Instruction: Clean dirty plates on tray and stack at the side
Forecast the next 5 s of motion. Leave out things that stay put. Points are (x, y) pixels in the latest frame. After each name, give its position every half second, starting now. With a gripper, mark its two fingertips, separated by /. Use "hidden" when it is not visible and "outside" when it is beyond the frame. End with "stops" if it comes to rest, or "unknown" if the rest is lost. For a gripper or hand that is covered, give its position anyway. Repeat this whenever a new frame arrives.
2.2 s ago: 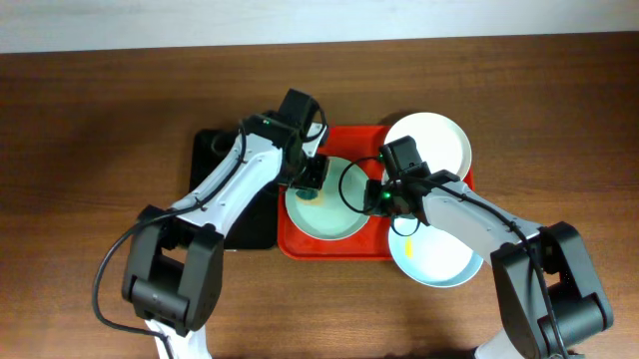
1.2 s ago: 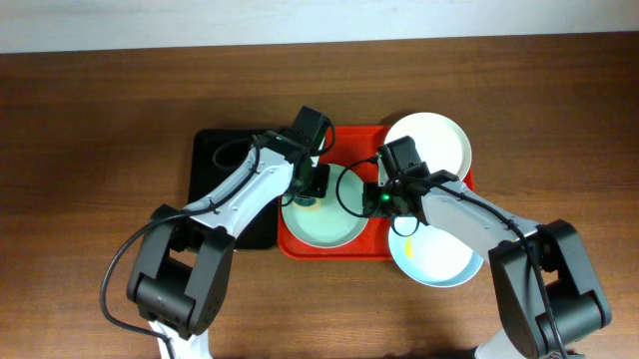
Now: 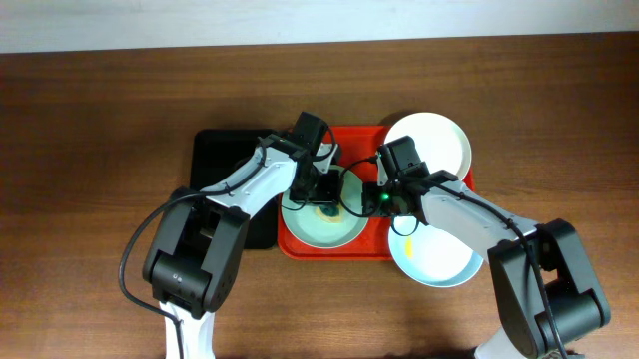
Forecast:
pale green plate: (324, 206) (323, 206) (323, 206) (323, 206) (323, 206) (323, 206) (323, 206) (327, 211) (333, 201) (310, 171) (284, 150)
green and yellow sponge: (329, 200) (306, 188) (302, 194) (240, 192) (233, 220) stops
robot's left gripper: (337, 201)/(337, 201) (309, 185)/(309, 185) (305, 192)/(305, 192) (240, 188)/(240, 188) (229, 218)/(229, 218) (202, 213)/(246, 208) (134, 171)/(189, 151) stops
robot's right gripper: (367, 203)/(367, 203) (367, 203)/(367, 203) (366, 203)/(367, 203) (367, 203)/(367, 203) (366, 203)/(367, 203) (364, 204)/(369, 204) (361, 206)/(373, 206) (366, 205)/(366, 205) (377, 200)/(377, 200) (367, 160)/(367, 160) (315, 144)/(315, 144)

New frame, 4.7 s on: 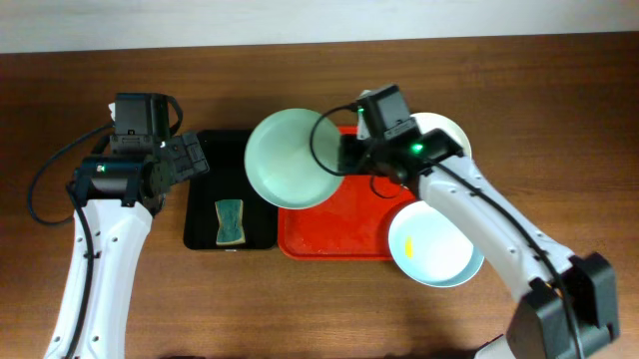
pale green plate: (295, 159) (277, 144) (265, 136) (247, 125) (235, 113) (233, 109) (236, 111) (263, 112) (328, 110) (392, 109) (460, 141)
robot's right gripper: (340, 152)/(340, 152) (314, 141)/(315, 141) (302, 128)/(303, 128) (290, 102)/(290, 102) (262, 95)/(262, 95) (262, 92)/(262, 92) (263, 92)/(263, 92) (302, 122)/(302, 122) (324, 125)/(324, 125) (439, 125)/(439, 125) (566, 187)/(566, 187)

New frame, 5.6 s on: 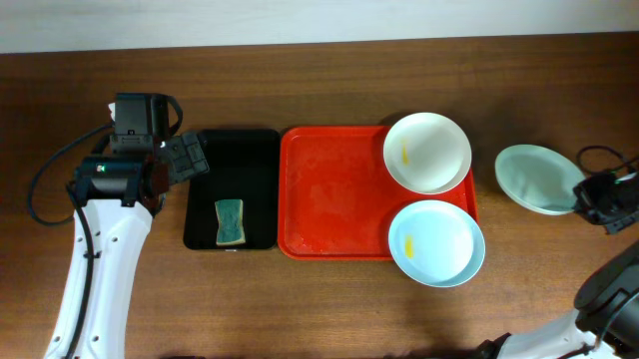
pale green plate: (540, 179) (531, 175) (523, 171) stops
robot's right gripper: (574, 209)/(574, 209) (558, 198)/(558, 198) (554, 193)/(554, 193) (550, 187)/(564, 202) (535, 199)/(564, 229) (523, 223)/(541, 237) (471, 250)/(503, 264) (477, 247)/(501, 257) (485, 258)/(488, 259) (465, 256)/(465, 256) (417, 242)/(461, 259)

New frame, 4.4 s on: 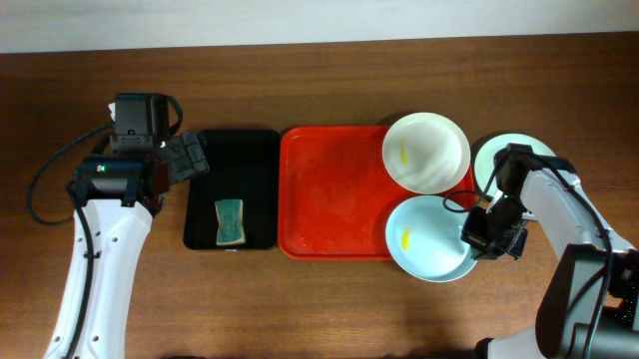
light blue plate: (433, 238) (433, 238) (433, 238) (433, 238) (416, 233) (372, 219) (354, 213) (357, 213) (354, 210) stops
robot's left gripper: (133, 172)/(187, 151) (133, 172)/(187, 151) (133, 172)/(187, 151) (133, 172)/(187, 151) (133, 172)/(187, 151) (133, 172)/(187, 151) (133, 172)/(187, 151) (133, 172)/(187, 151) (133, 172)/(187, 151) (133, 172)/(187, 151) (196, 198)/(226, 191)
robot's right gripper: (473, 257)/(473, 257) (417, 244)/(461, 260) (455, 233)/(468, 238) (467, 253)/(483, 259) (468, 261)/(468, 261) (412, 238)/(412, 238) (384, 218)/(402, 225) (400, 216)/(411, 218) (391, 212)/(398, 214) (388, 211)/(400, 214) (386, 210)/(402, 213)

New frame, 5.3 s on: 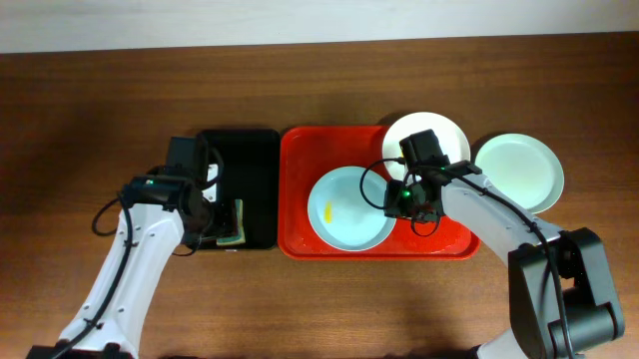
green and yellow sponge: (230, 222) (230, 222) (230, 222) (230, 222) (230, 222) (230, 222) (227, 213) (224, 197) (226, 203) (222, 197) (222, 198)
robot's left gripper: (205, 228)/(232, 224) (210, 223)/(235, 219) (215, 215)/(235, 212) (215, 222)/(233, 219) (216, 221)/(232, 219) (225, 222)/(227, 222) (220, 197)/(220, 197) (220, 194)/(220, 194) (225, 208)/(225, 208) (220, 188)/(220, 188) (219, 196)/(219, 196)
robot's right gripper: (385, 207)/(401, 210) (385, 207)/(401, 210) (384, 206)/(400, 209) (385, 208)/(401, 211) (385, 208)/(401, 211) (385, 208)/(401, 211) (373, 207)/(414, 215) (373, 207)/(415, 215) (373, 207)/(415, 215) (373, 207)/(414, 215) (391, 209)/(396, 210)

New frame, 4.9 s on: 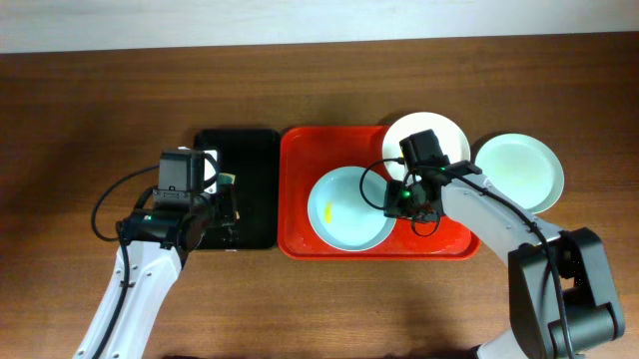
light blue plate: (351, 208) (349, 208) (344, 203) (338, 203) stops
green and yellow sponge: (222, 198) (225, 197) (225, 190) (252, 179) (303, 186) (305, 190) (307, 196) (311, 201) (317, 194) (314, 190) (310, 198)
robot's left gripper: (219, 196)/(219, 196) (221, 196)/(221, 196) (221, 188)/(221, 188) (249, 176)/(249, 176) (303, 183)/(303, 183) (311, 187)/(311, 187) (306, 193)/(306, 193) (310, 197)/(310, 197) (325, 194)/(325, 194) (313, 185)/(313, 185) (316, 196)/(316, 196)
robot's right gripper: (386, 208)/(401, 210) (394, 211)/(395, 211) (388, 210)/(388, 210) (381, 210)/(382, 210) (378, 205)/(383, 205) (378, 204)/(378, 204) stops

